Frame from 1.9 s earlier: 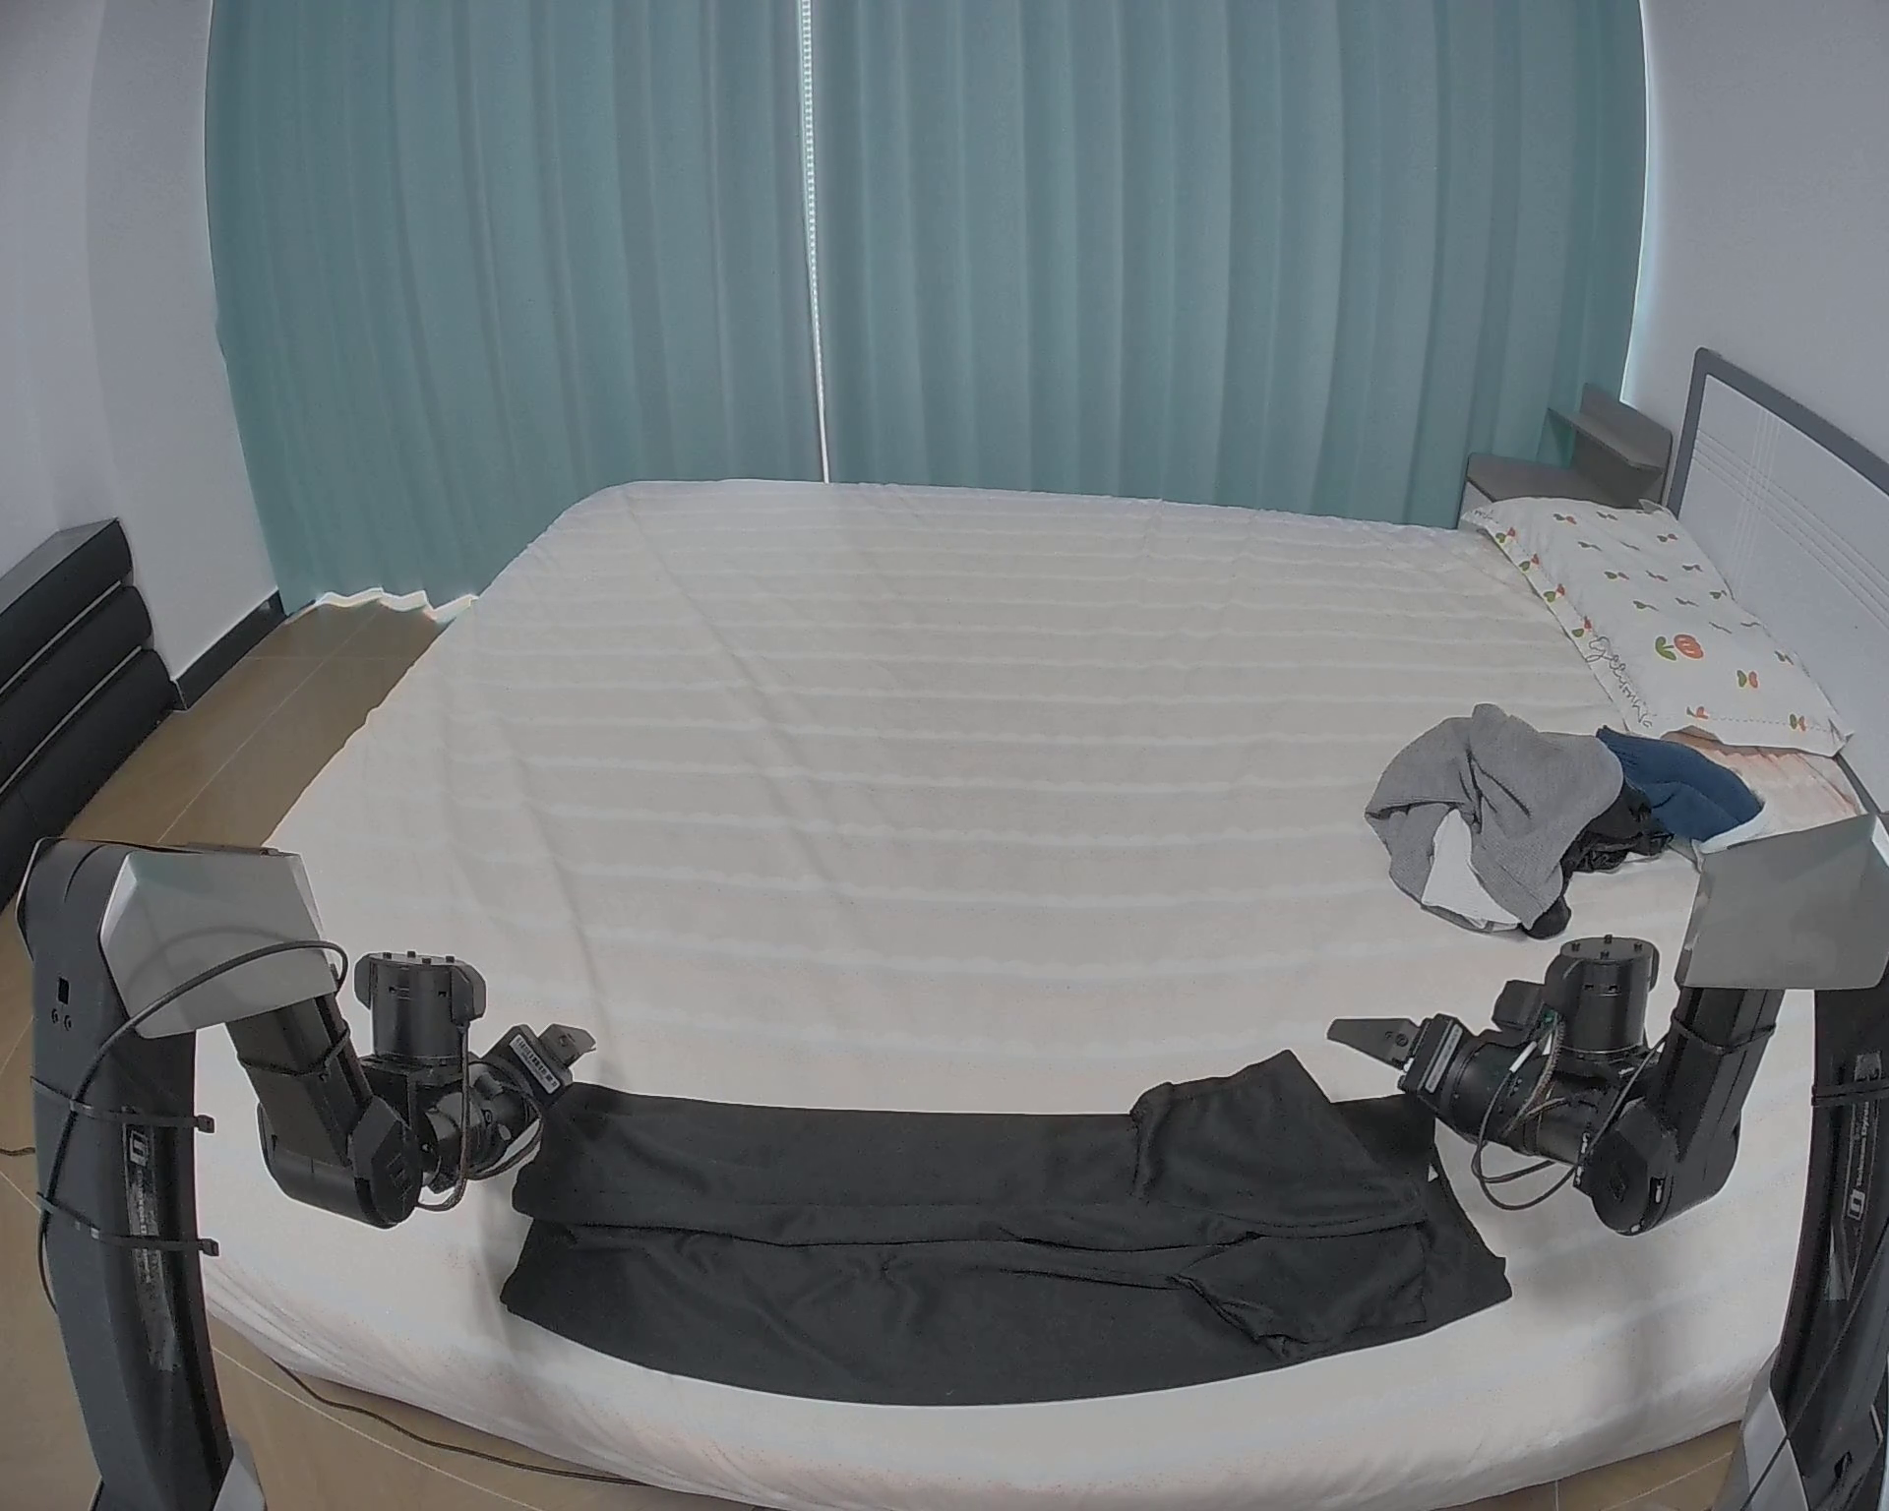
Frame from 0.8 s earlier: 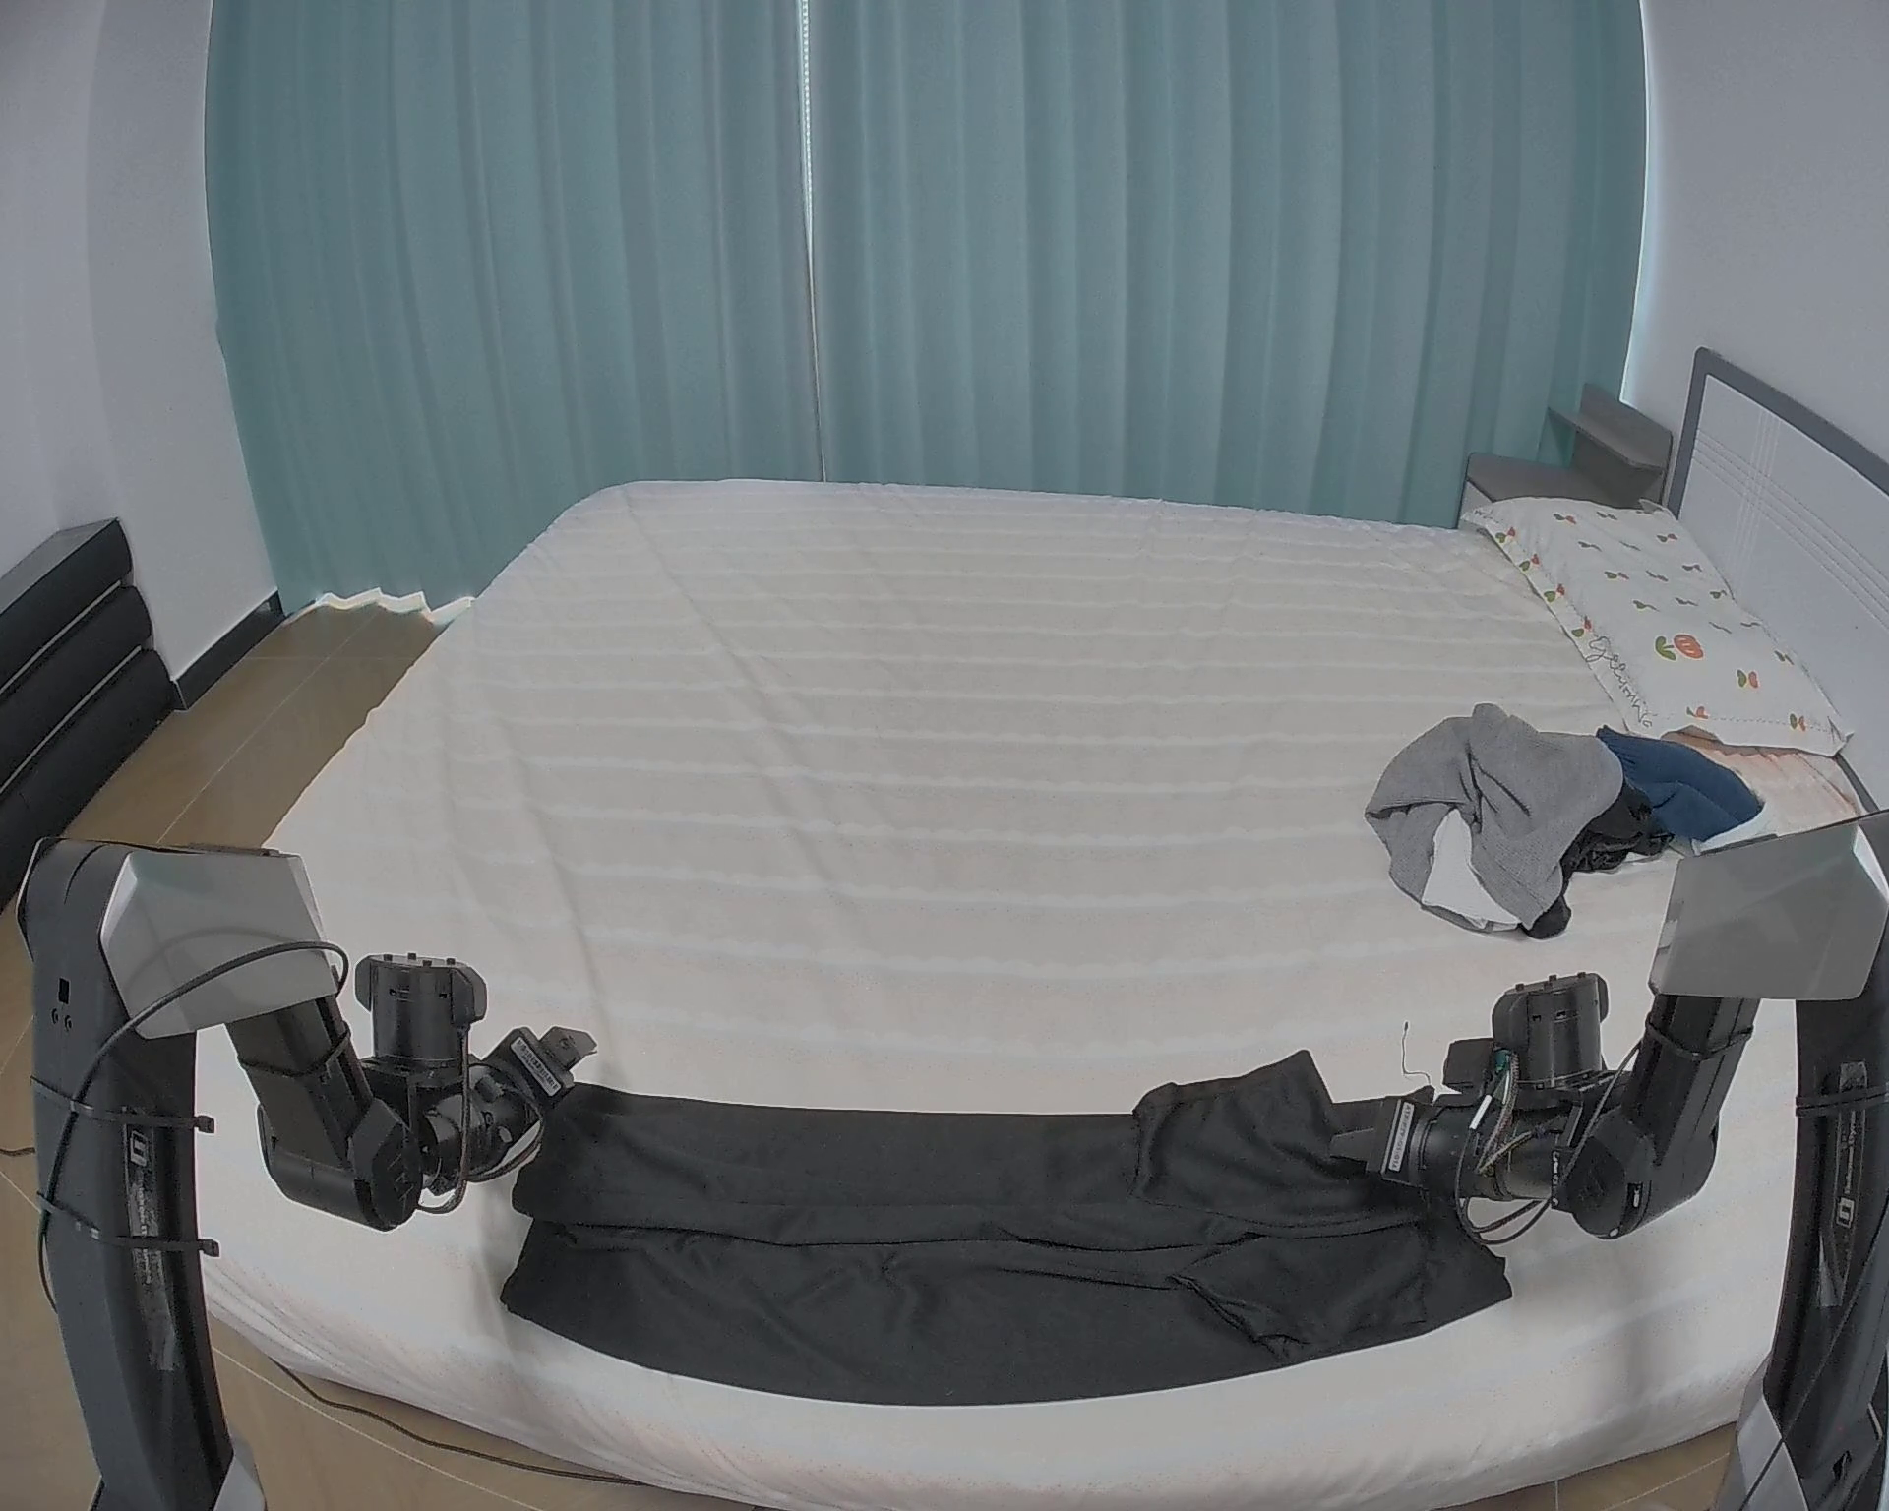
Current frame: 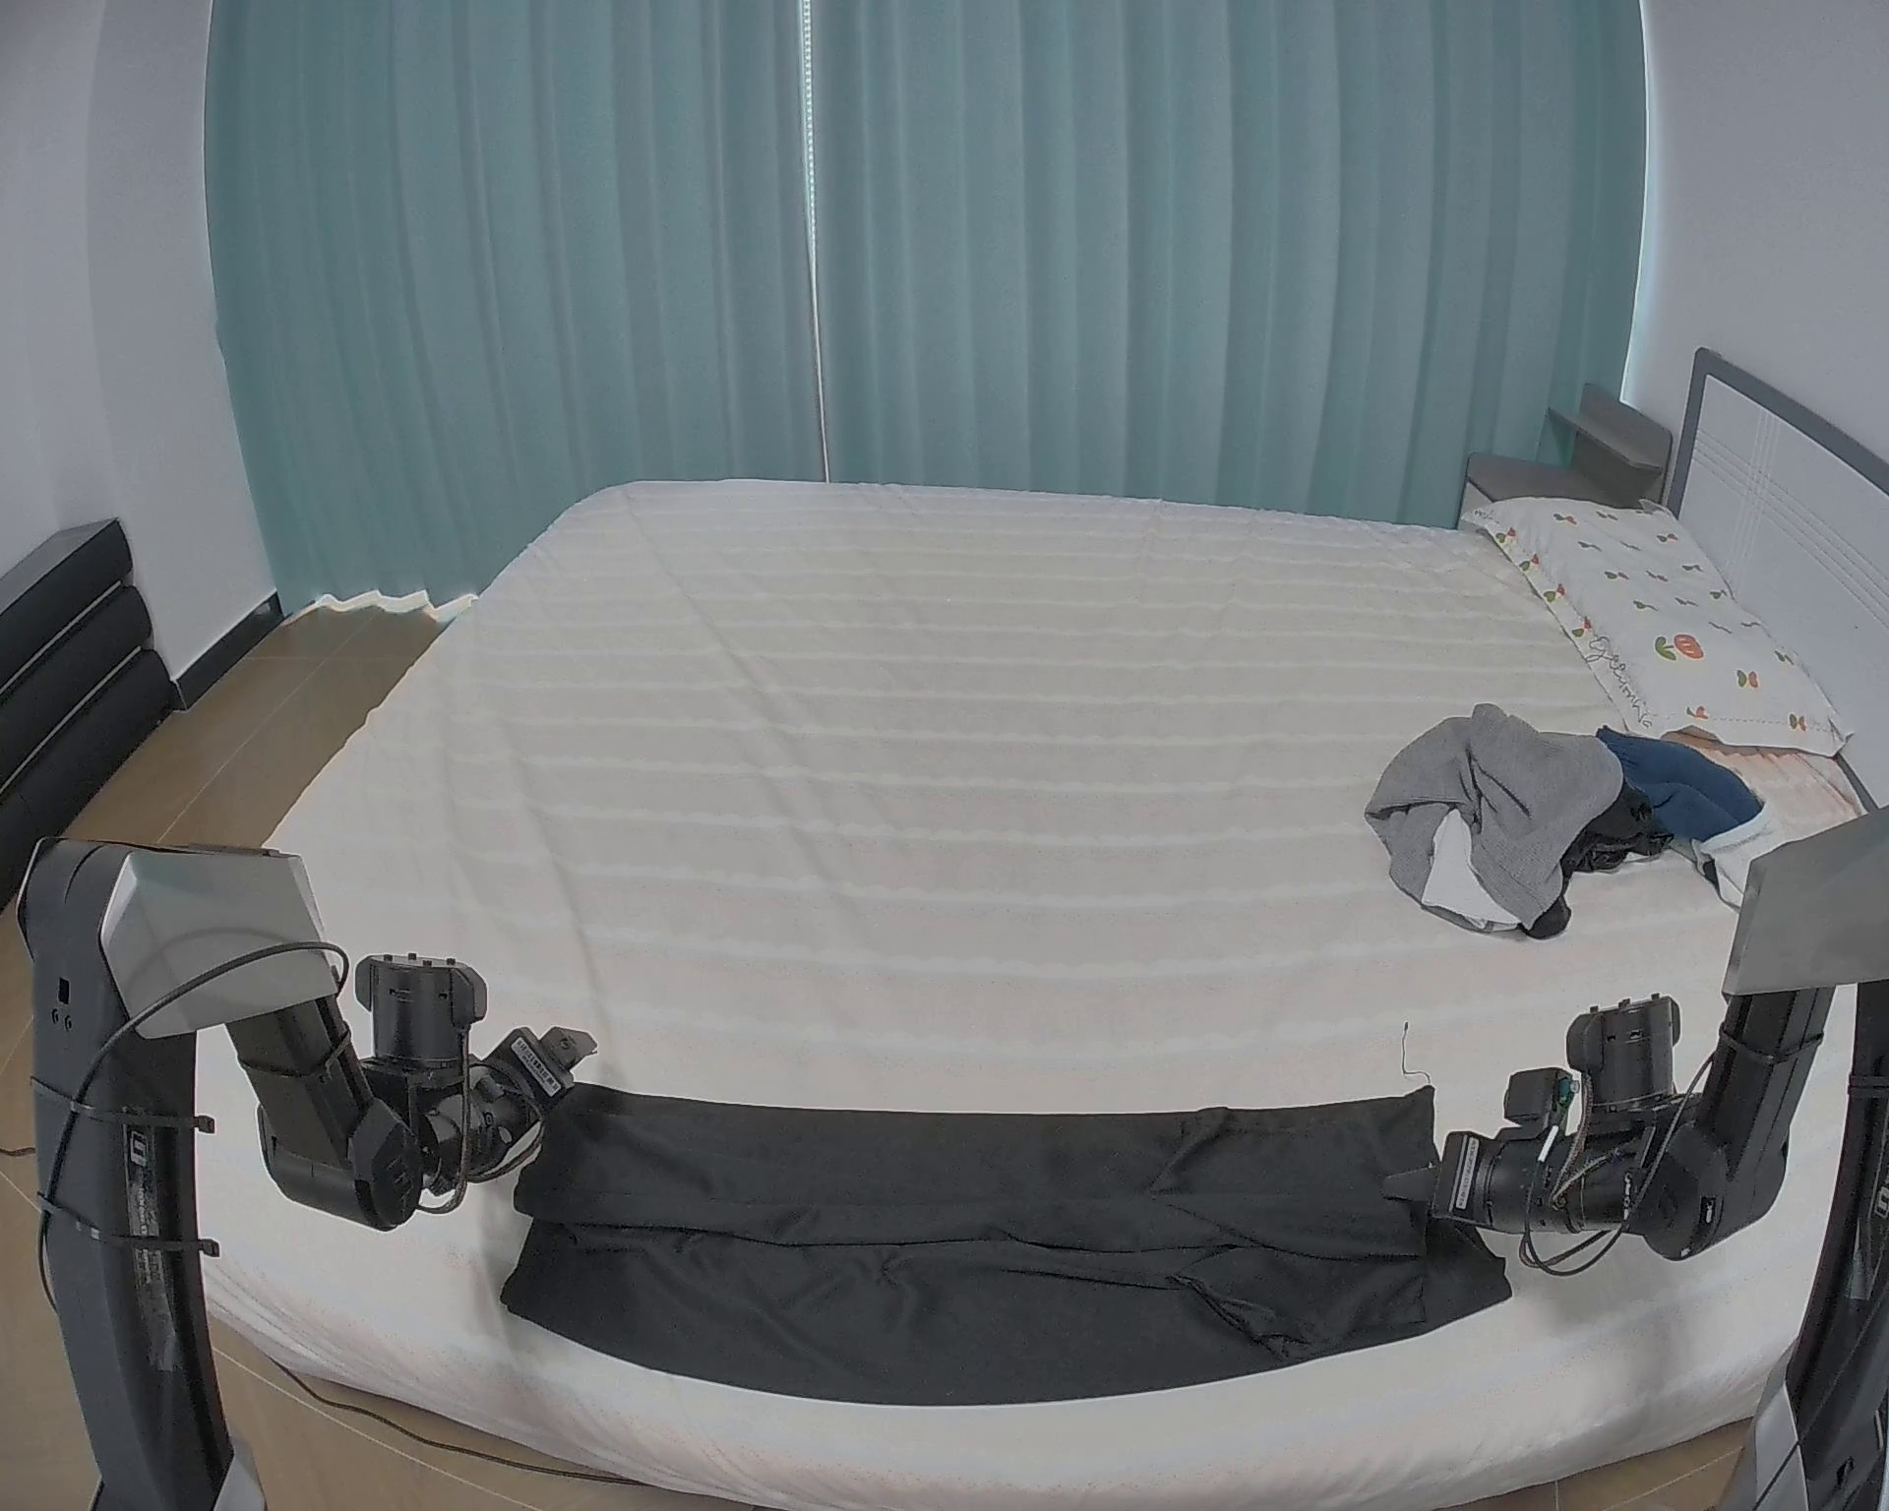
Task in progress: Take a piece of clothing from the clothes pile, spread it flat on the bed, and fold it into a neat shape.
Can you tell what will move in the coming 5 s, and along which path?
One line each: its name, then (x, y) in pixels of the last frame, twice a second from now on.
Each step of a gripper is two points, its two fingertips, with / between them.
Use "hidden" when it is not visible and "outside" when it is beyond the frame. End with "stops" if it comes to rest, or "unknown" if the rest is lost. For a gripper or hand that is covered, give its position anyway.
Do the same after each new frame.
robot's left gripper: (507, 1121)/(586, 1045) (477, 1129)/(562, 1058) (497, 1191)/(605, 1133) (513, 1215)/(619, 1152) (538, 1178)/(544, 1174) (540, 1144)/(546, 1140) (542, 1143)/(548, 1139) (542, 1101)/(547, 1097) (527, 1012)/(531, 1007) (510, 1086)/(515, 1082) (529, 1172)/(540, 1167)
robot's right gripper: (1390, 1174)/(1394, 1175) (1366, 1149)/(1439, 1187) (1362, 1158)/(1437, 1231) (1351, 1161)/(1426, 1237) (1338, 1185)/(1415, 1266) (1318, 1172)/(1392, 1258) (1333, 1177)/(1384, 1234) (1359, 1157)/(1363, 1162) (1383, 971)/(1386, 976) (1404, 1117)/(1408, 1121) (1396, 1197)/(1401, 1200)

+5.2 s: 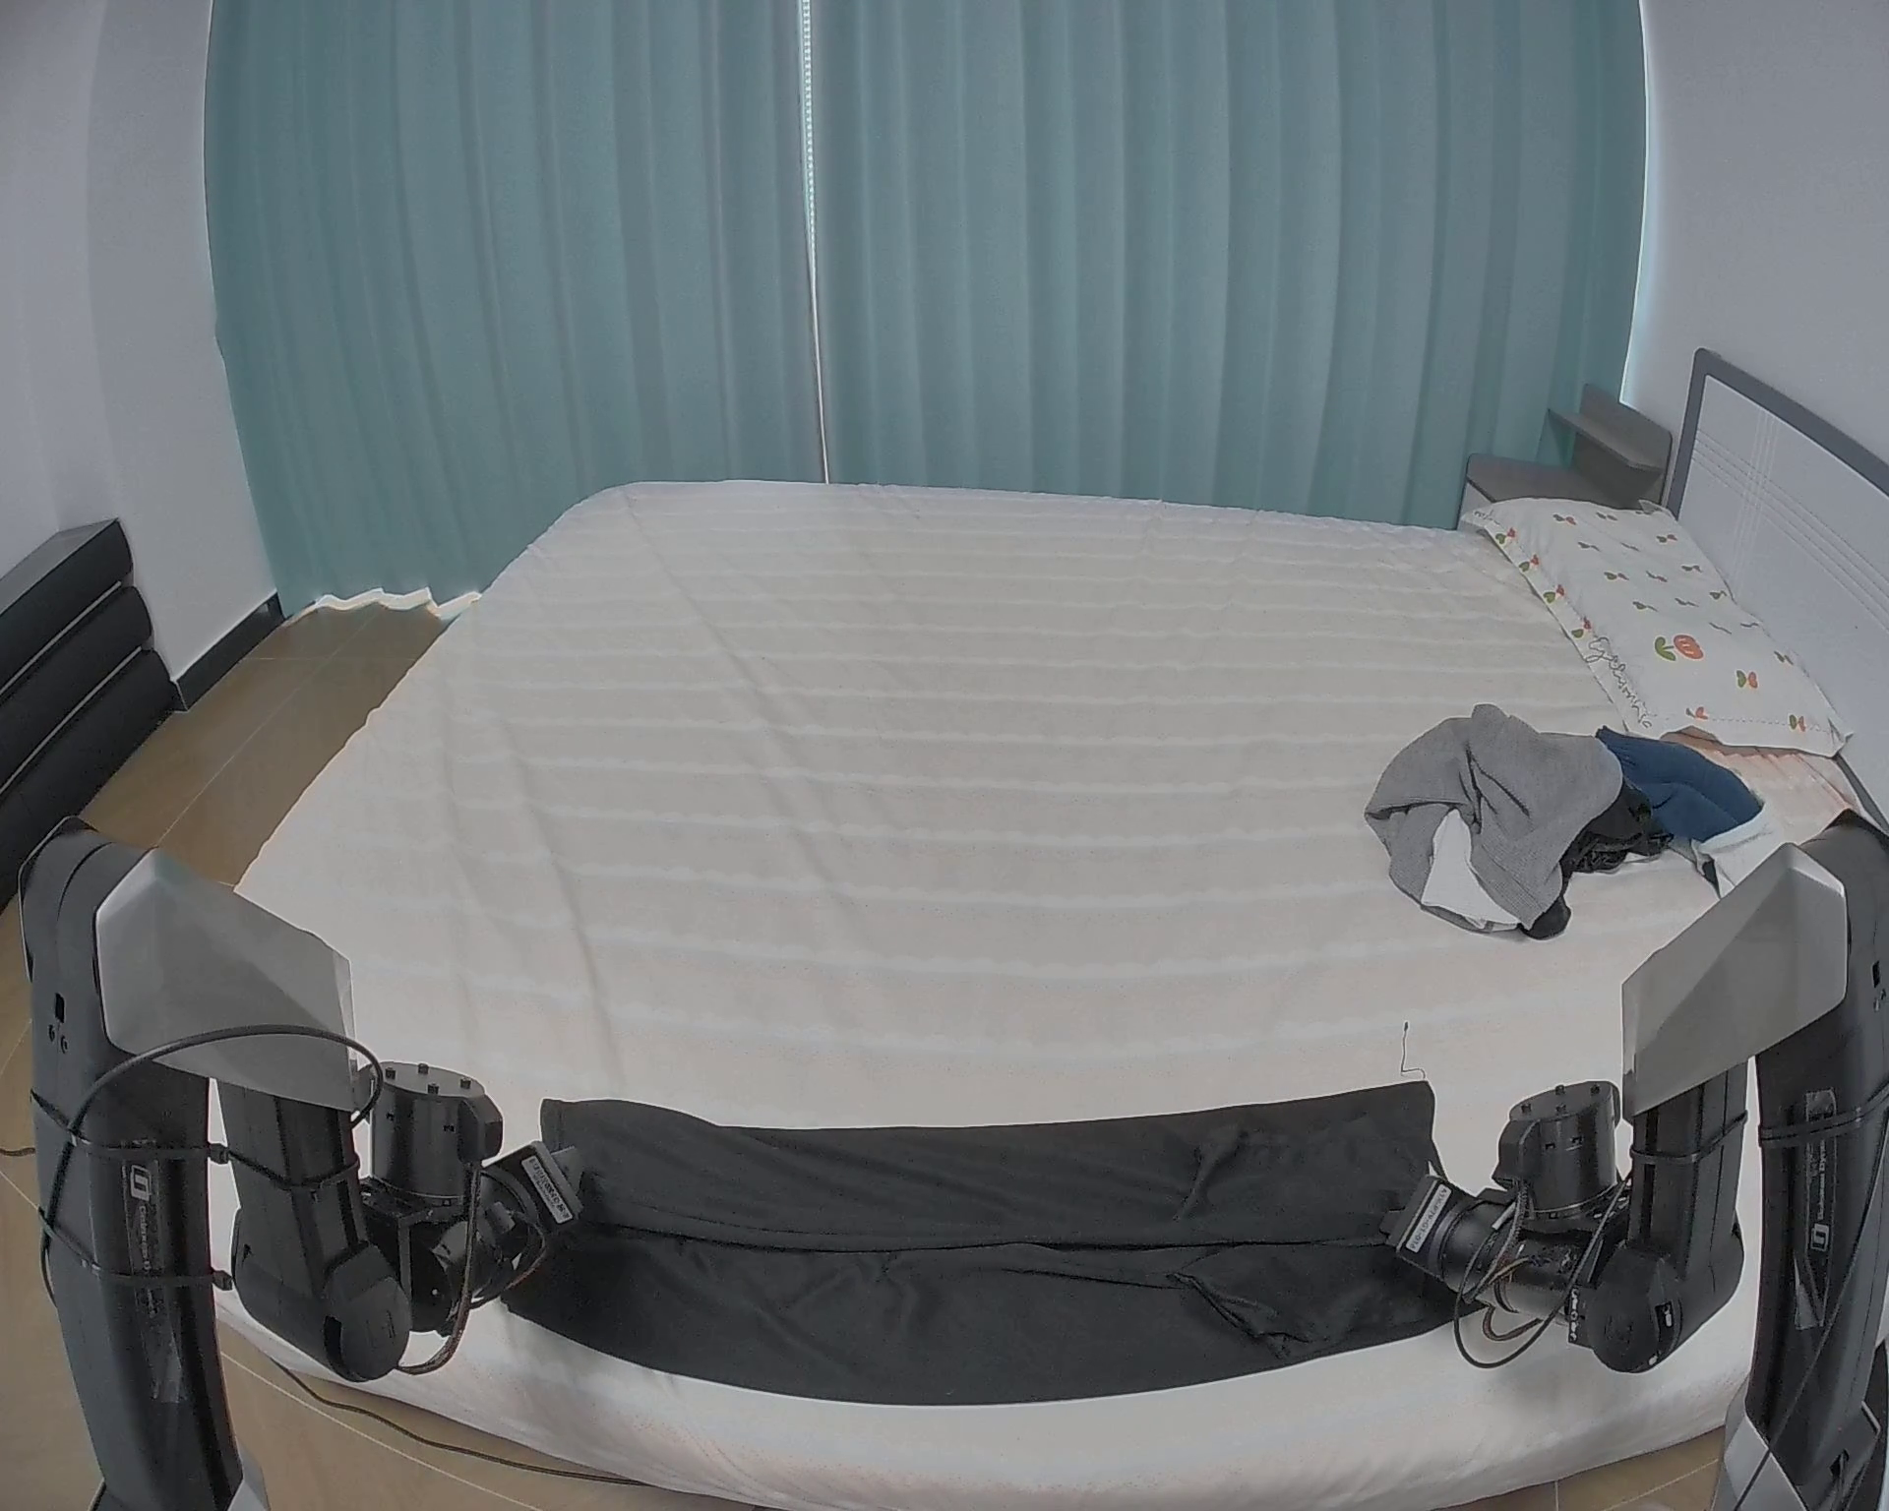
black shirt: (1003, 1248) (1003, 1248) (1003, 1248) (1003, 1248) (1003, 1248) (1003, 1248) (1003, 1247) (1002, 1239) (1000, 1230) (998, 1220) (999, 1203)
robot's left gripper: (497, 1196)/(574, 1159) (479, 1172)/(582, 1115) (528, 1174)/(638, 1147) (553, 1210)/(664, 1202) (524, 1175)/(637, 1164) (530, 1196)/(644, 1188) (561, 1212)/(643, 1209) (590, 1195)/(600, 1194) (592, 1181)/(602, 1179) (596, 1158)/(605, 1155) (596, 1154)/(605, 1152)
robot's right gripper: (1393, 1207)/(1403, 1213) (1383, 1132)/(1460, 1194) (1417, 1144)/(1474, 1219) (1417, 1179)/(1469, 1258) stops

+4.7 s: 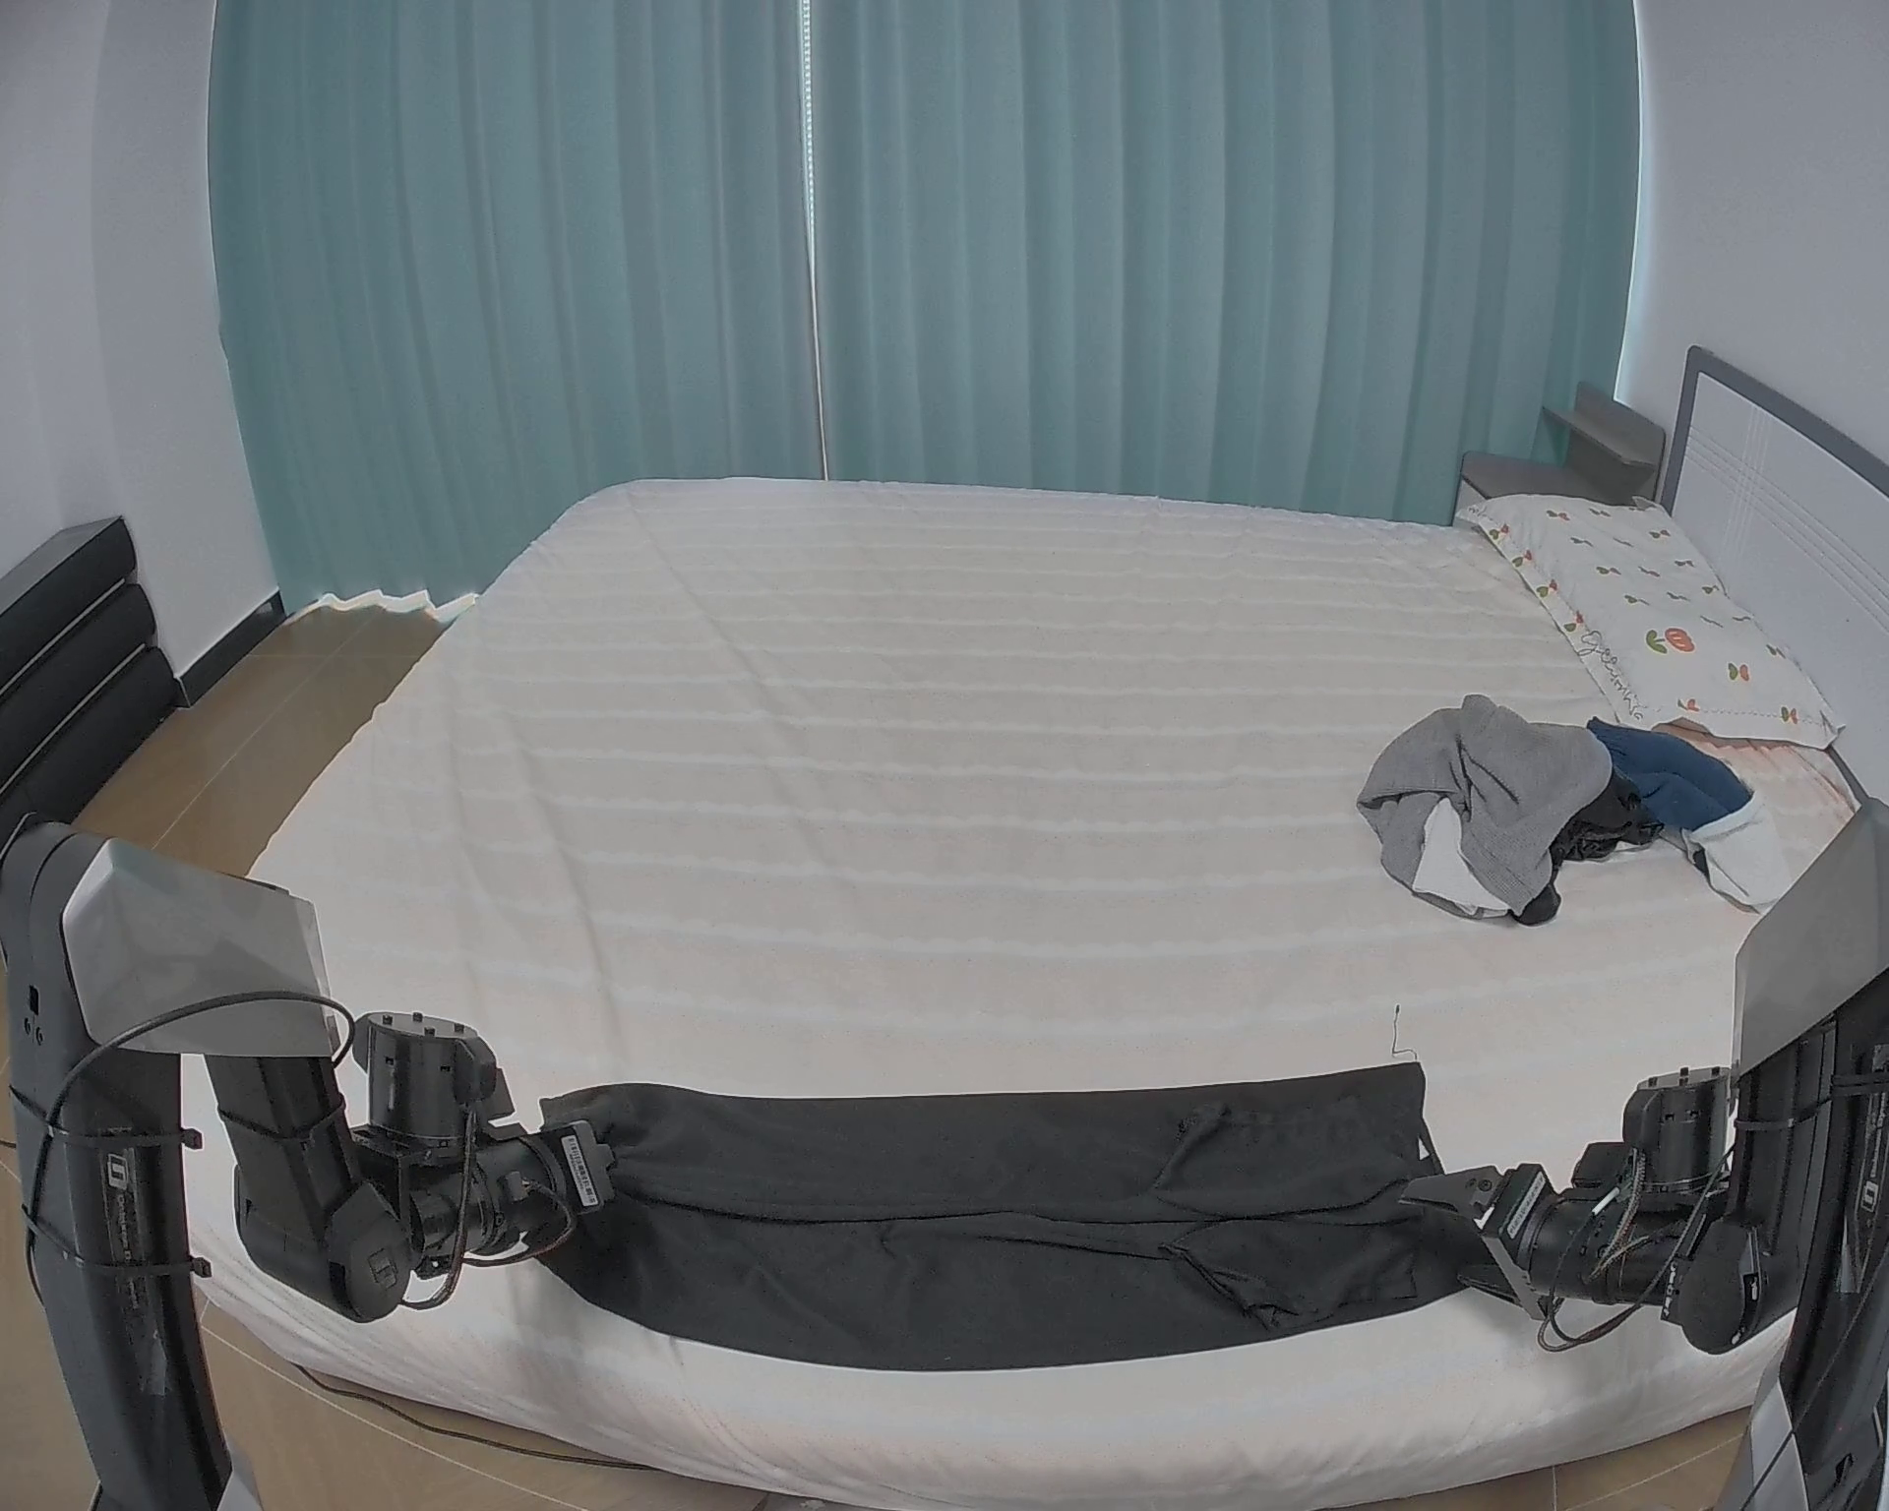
black shirt: (998, 1216) (1000, 1194) (1001, 1172) (1017, 1167) (1034, 1163) (1049, 1158) (1051, 1138) (1050, 1113) (1053, 1103) (1021, 1101) (964, 1105)
robot's left gripper: (596, 1156)/(605, 1154) (597, 1155)/(606, 1153) (599, 1146)/(608, 1143) (629, 1106)/(639, 1102) (704, 1094)/(715, 1091) (819, 1077)/(832, 1075) (849, 1081)/(861, 1079) (852, 1074)/(864, 1071) (875, 1029)/(887, 1025) (928, 1022)/(940, 1018) (970, 1027)/(983, 1023)

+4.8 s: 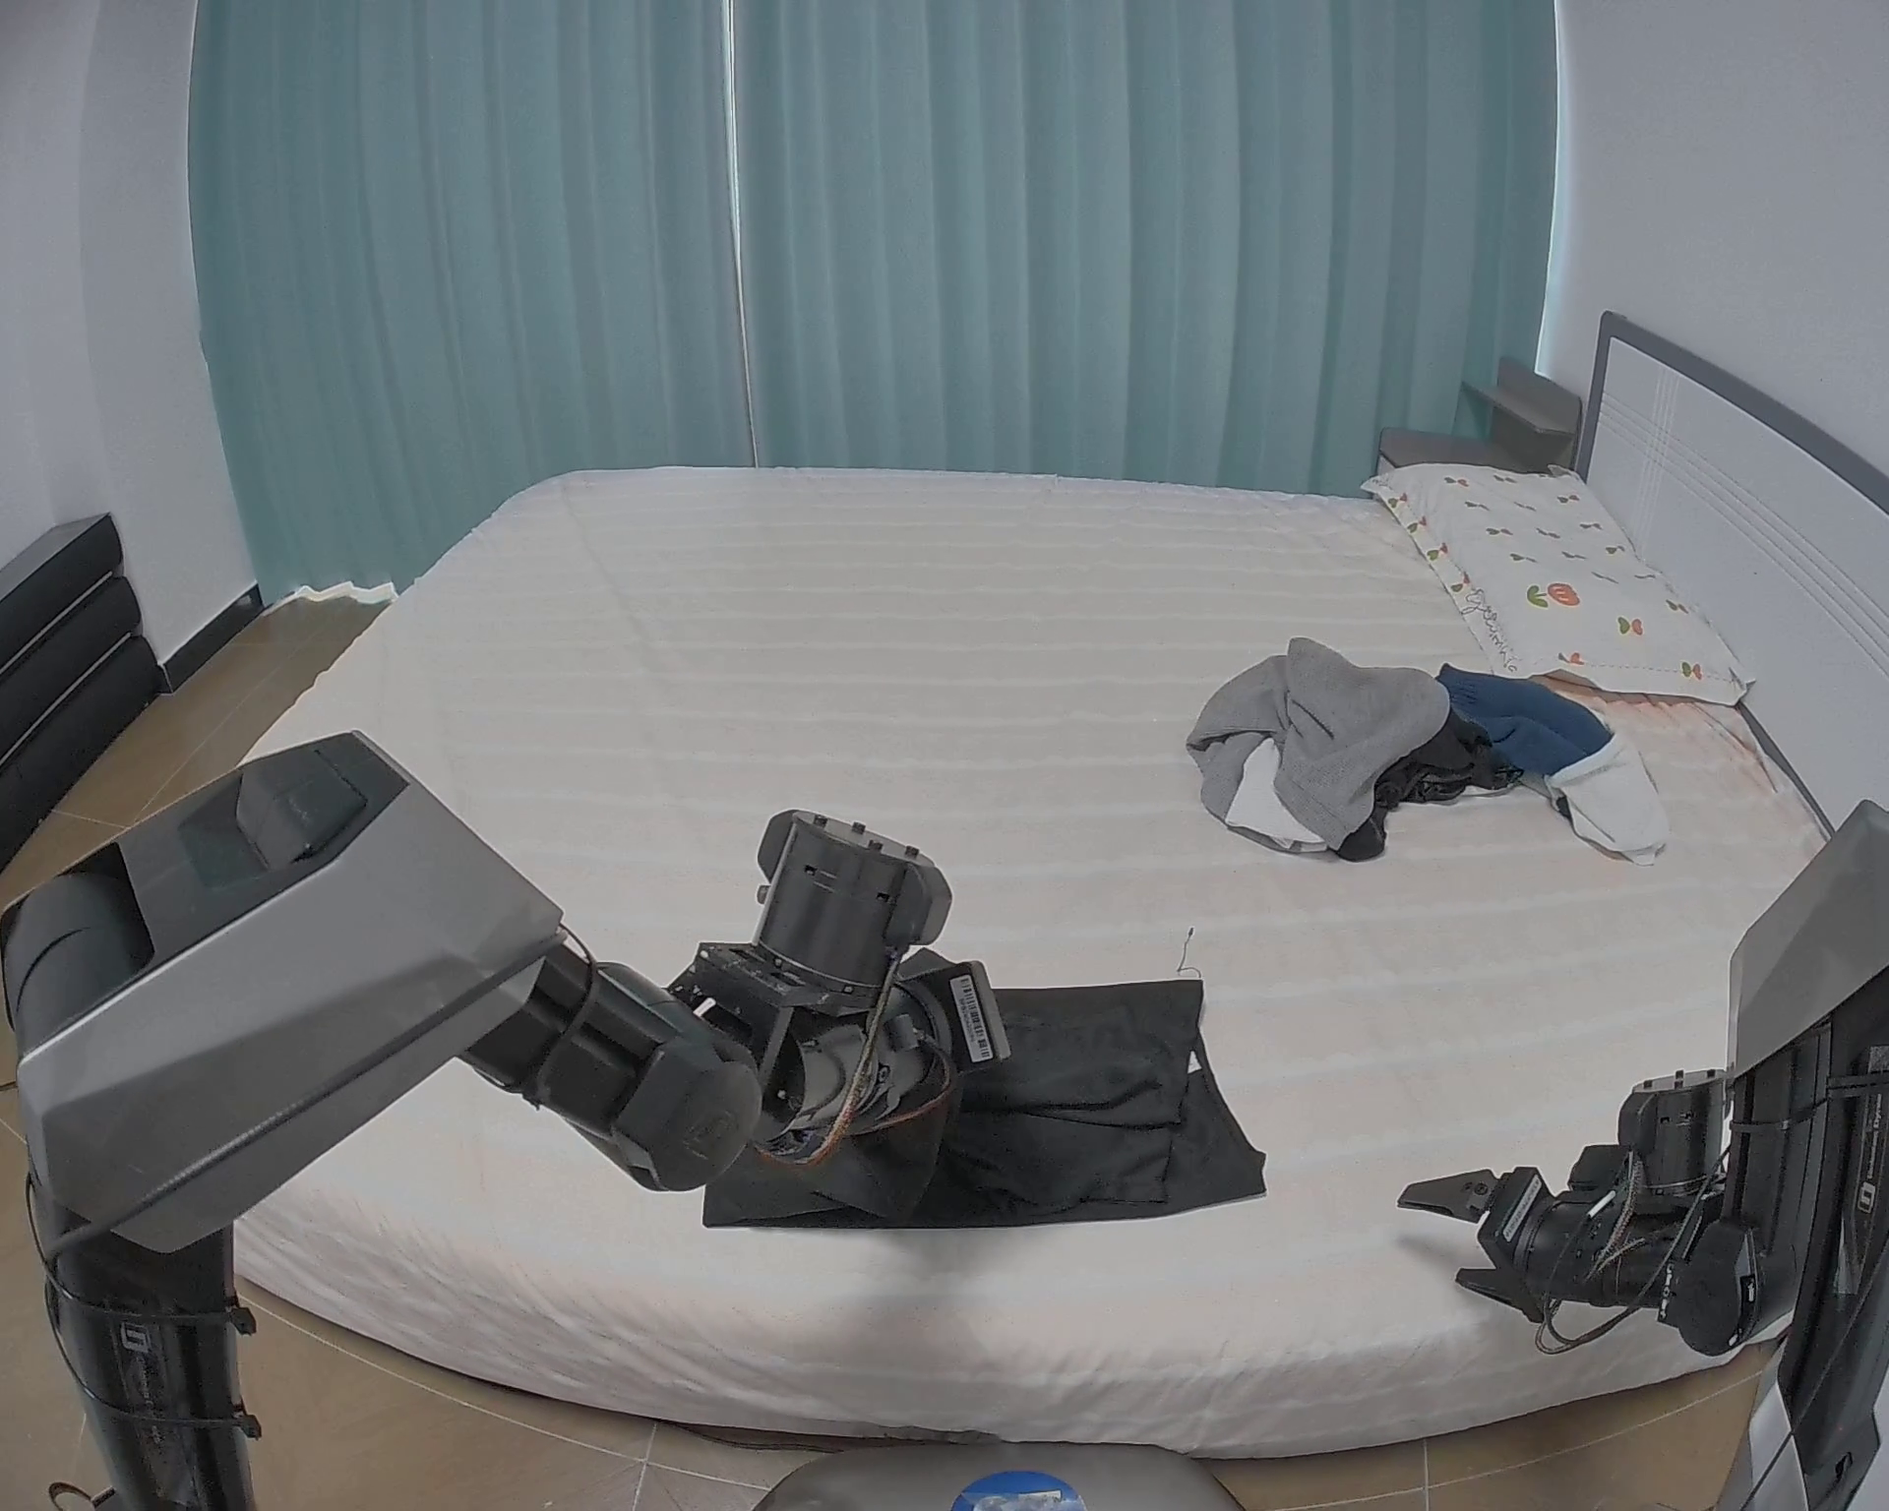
black shirt: (977, 1101) (944, 1112) (911, 1123) (897, 1127) (898, 1127) (913, 1127) (953, 1139) stops
robot's left gripper: (954, 1022)/(967, 1019) (993, 1018)/(1006, 1015) (954, 1046)/(1057, 1015) (881, 1058)/(1013, 999) (748, 1085)/(844, 980) (687, 1097)/(761, 982) (681, 1106)/(753, 993) stops
robot's right gripper: (1410, 1188)/(1464, 1265) (1409, 1193)/(1464, 1270) (1409, 1193)/(1464, 1269) (1408, 1194)/(1463, 1271) (1408, 1190)/(1465, 1265) (1334, 1124)/(1411, 1185) (1151, 1067)/(1265, 1112) (1008, 1105)/(1143, 1106) (1034, 1149)/(1170, 1119) (1167, 1177)/(1301, 1149) (1207, 1113)/(1341, 1103)

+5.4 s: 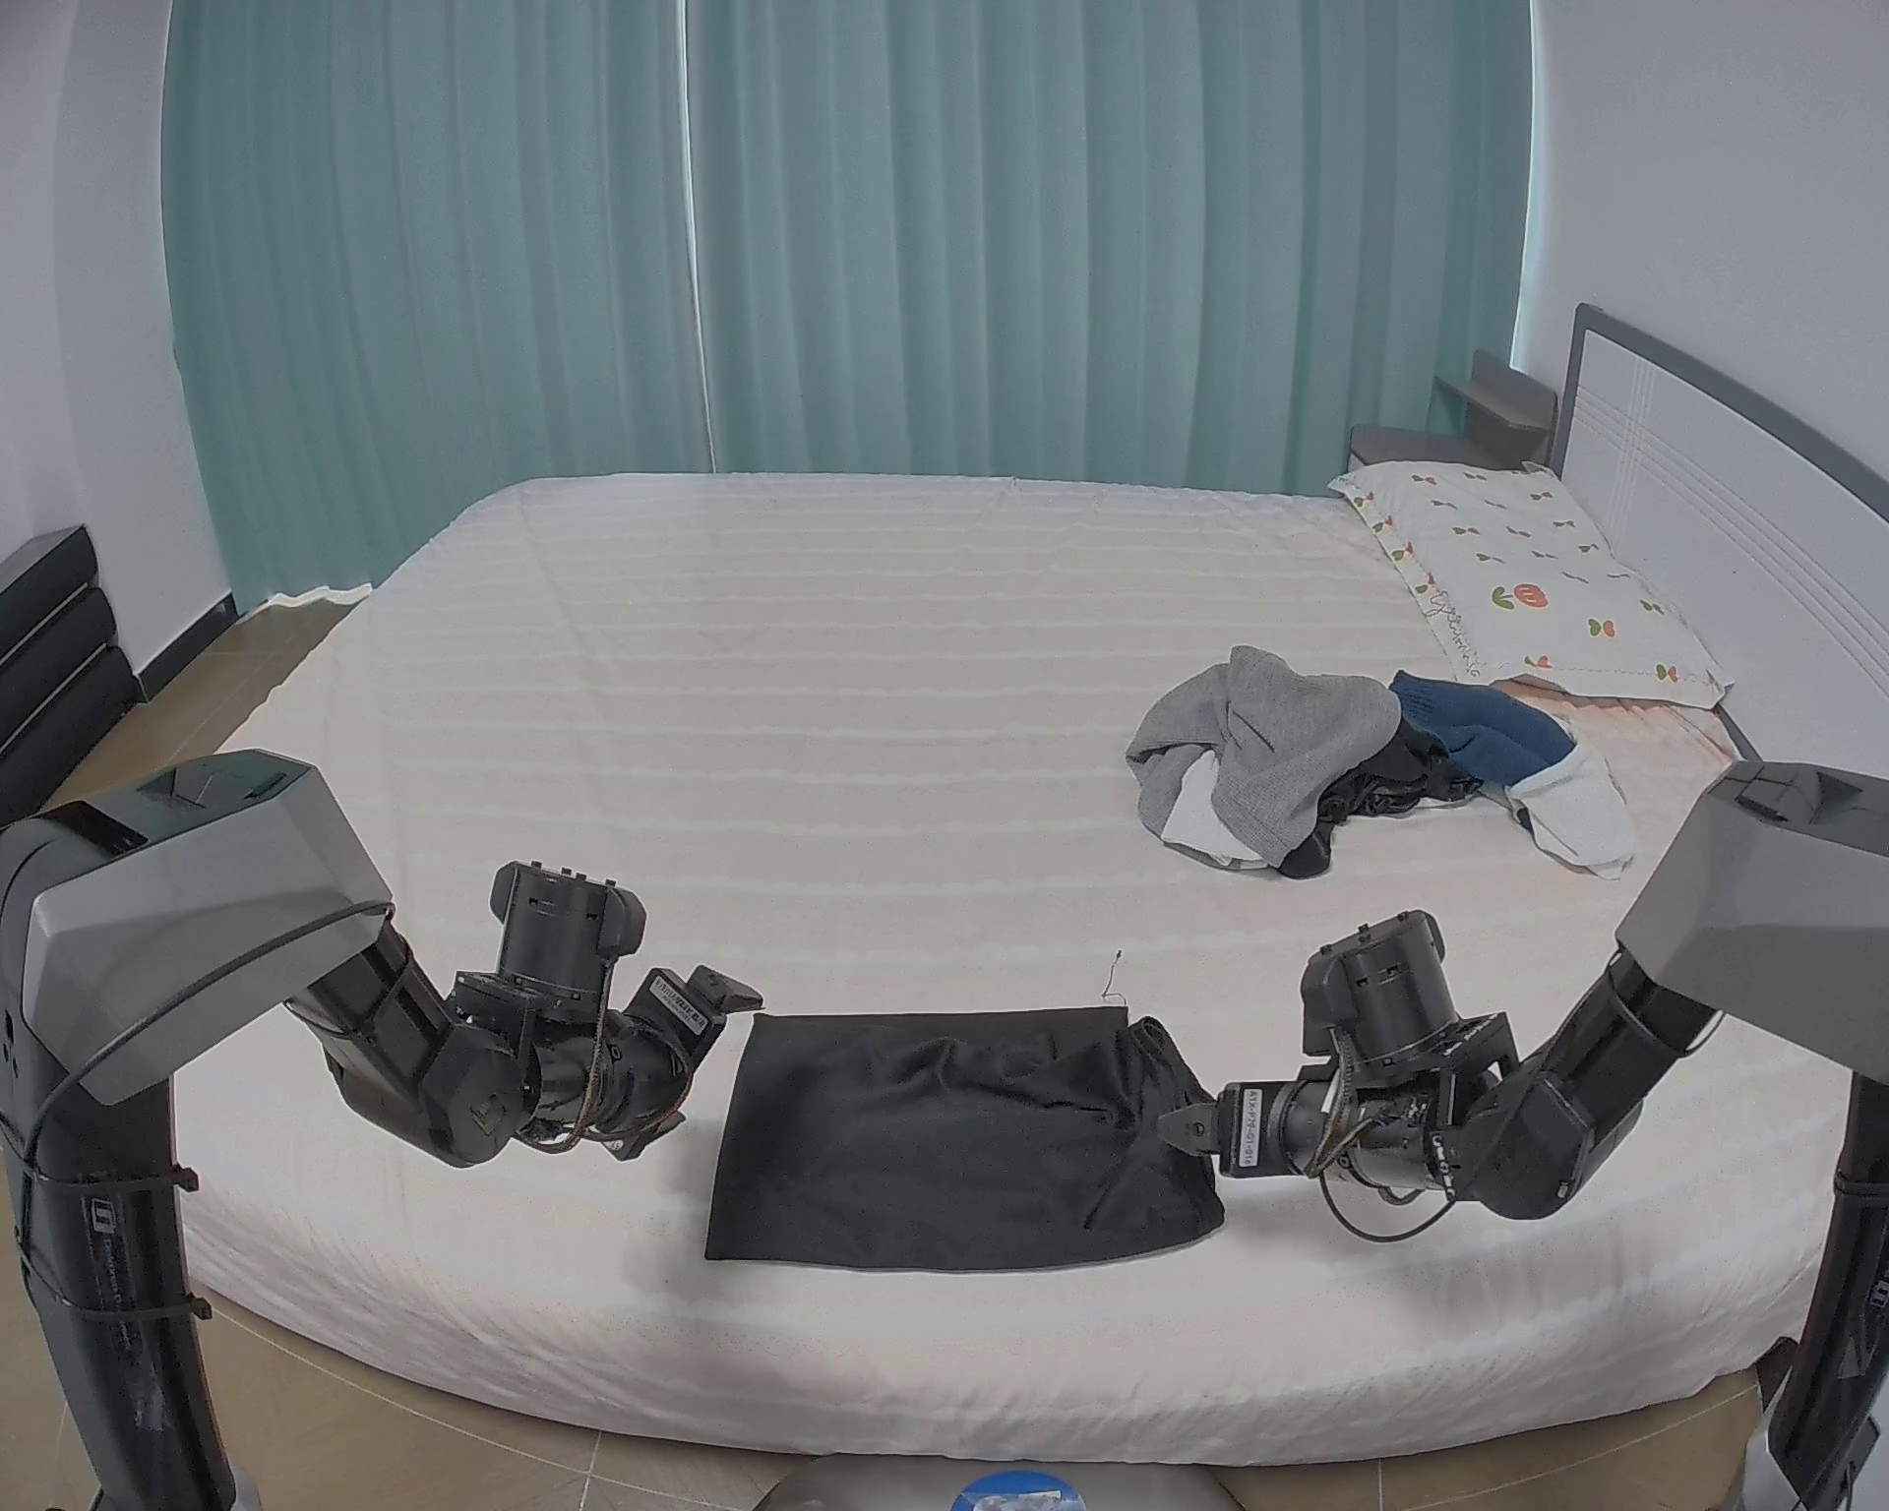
robot's left gripper: (680, 1113)/(755, 1004) (679, 1111)/(754, 1002) (679, 1112)/(754, 1003) (679, 1112)/(754, 1003) (680, 1111)/(753, 1001) (682, 1106)/(756, 997) (673, 1072)/(754, 973) (703, 1040)/(800, 969) (768, 1022)/(778, 1016) (742, 1018)/(747, 1013) (741, 1023)/(746, 1019)
robot's right gripper: (1168, 1106)/(1299, 1105) (1179, 1157)/(1222, 1158) (1235, 1202)/(1245, 1201) (1173, 1069)/(1292, 1091) (1123, 1009)/(1222, 1060) (1166, 1028)/(1176, 1034) (1223, 999)/(1228, 1002) (1215, 994)/(1220, 998) (1210, 997)/(1215, 1000) (1212, 979)/(1216, 982) (1205, 966)/(1209, 969)

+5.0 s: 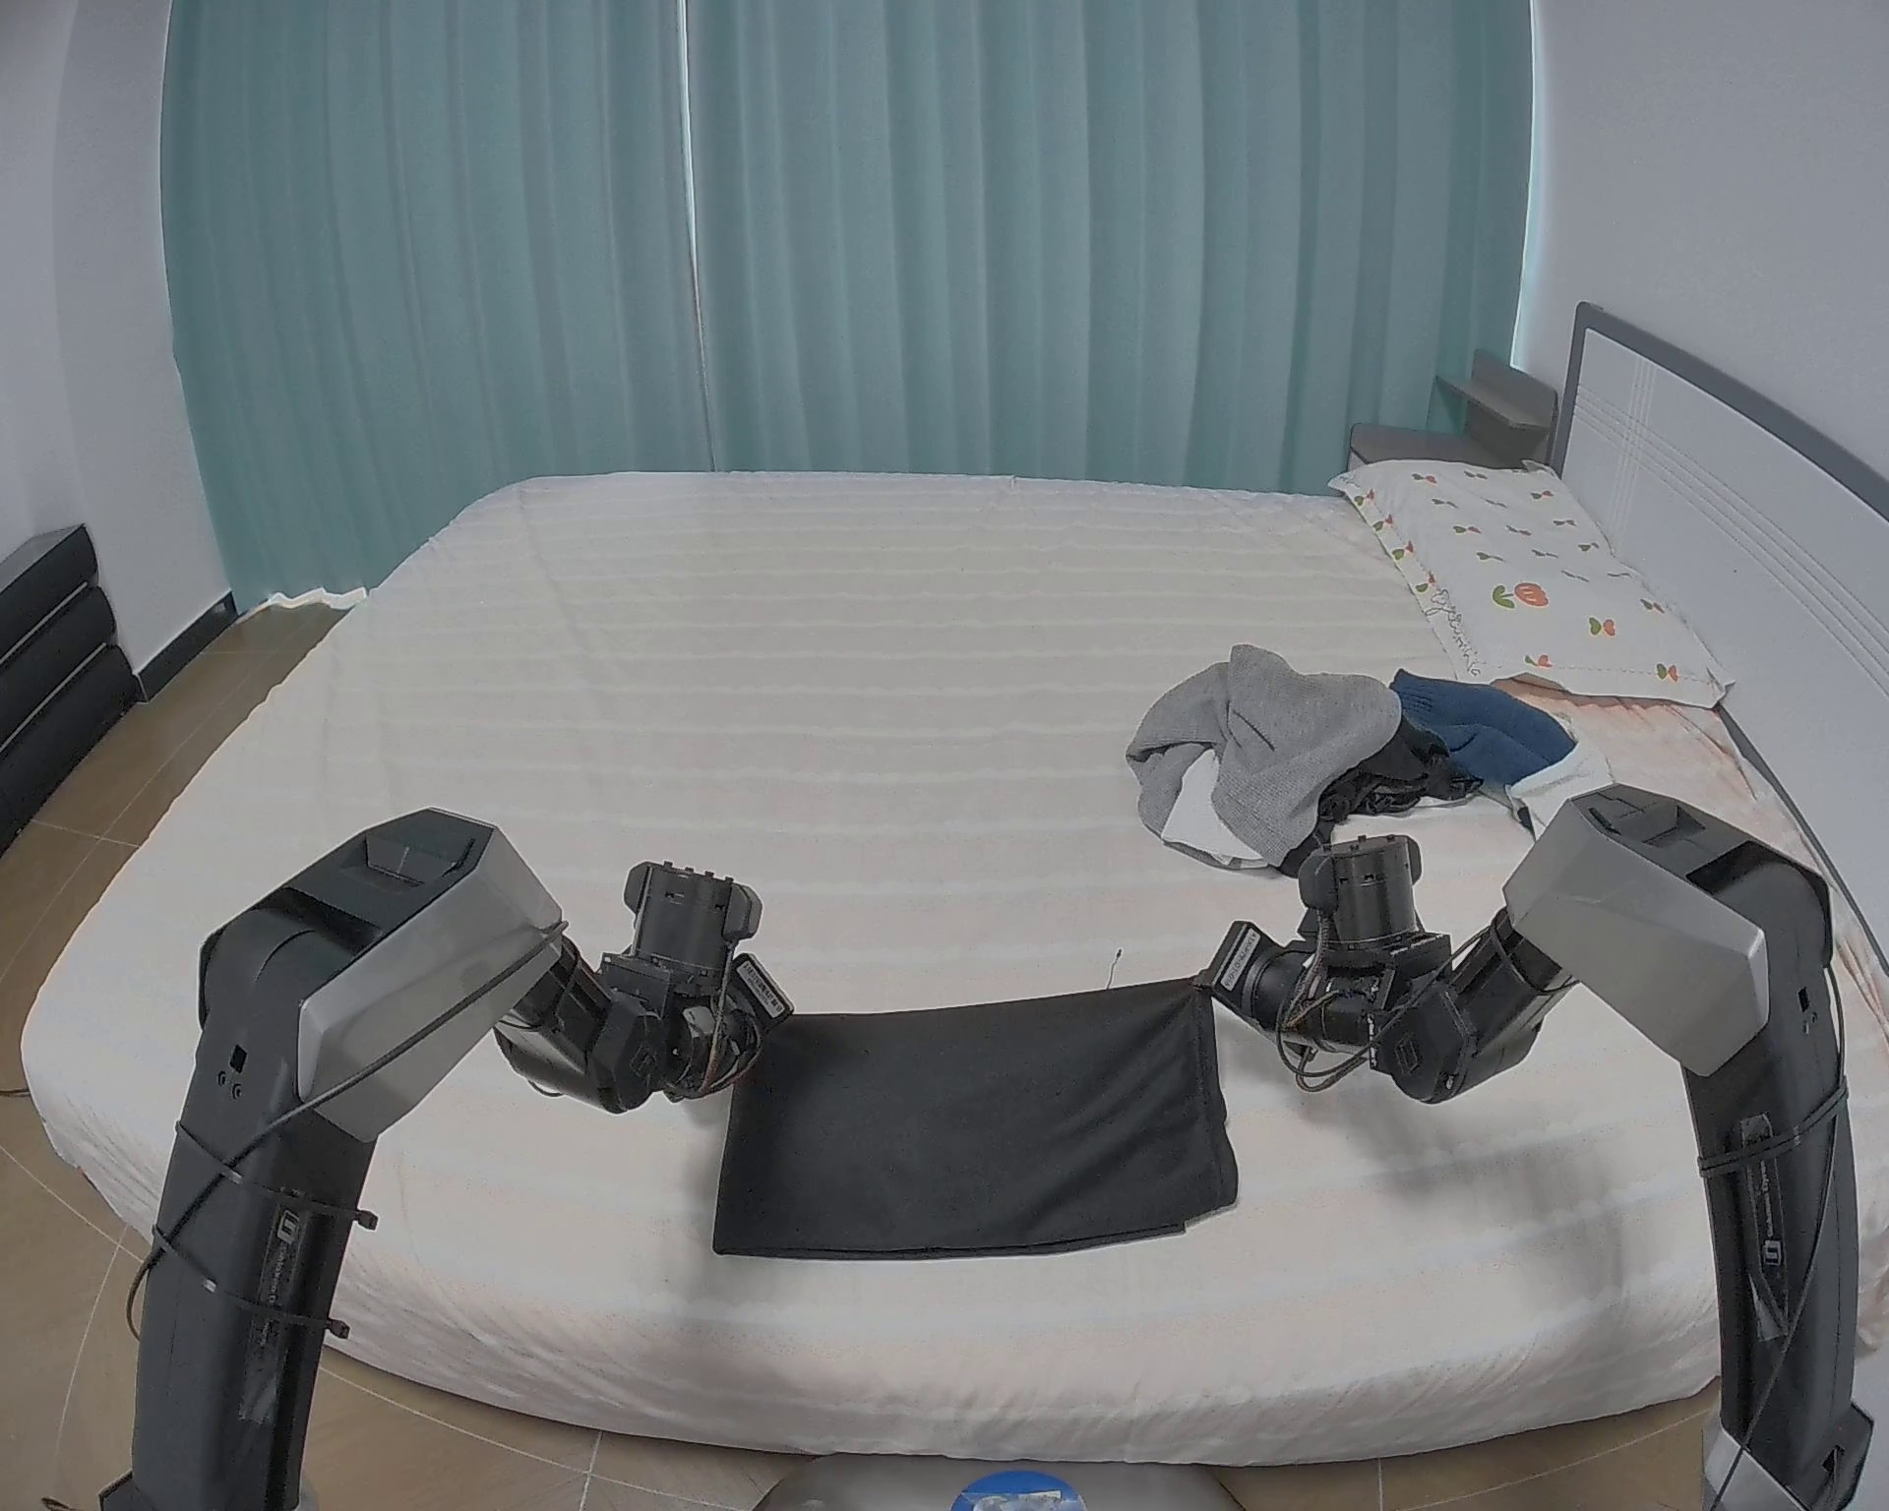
robot's left gripper: (741, 1023)/(746, 1019) (733, 1030)/(755, 1013) (697, 1053)/(784, 975) (681, 1053)/(763, 965) (678, 1046)/(759, 957) (678, 1045)/(760, 956) (677, 1047)/(759, 958) (683, 1072)/(772, 988) (692, 1111)/(801, 1062) (729, 1121)/(841, 1089) (736, 1126)/(843, 1096)
robot's right gripper: (1205, 966)/(1209, 969) (1192, 971)/(1198, 976) (1178, 983)/(1264, 1042) (1181, 1123)/(1277, 1146) (1155, 1131)/(1250, 1150) (1228, 1165)/(1233, 1166) (1240, 1178)/(1245, 1179) (1205, 1153)/(1296, 1169) (1281, 1018)/(1347, 1085) (1294, 1065)/(1352, 1130) (1291, 1087)/(1350, 1151)

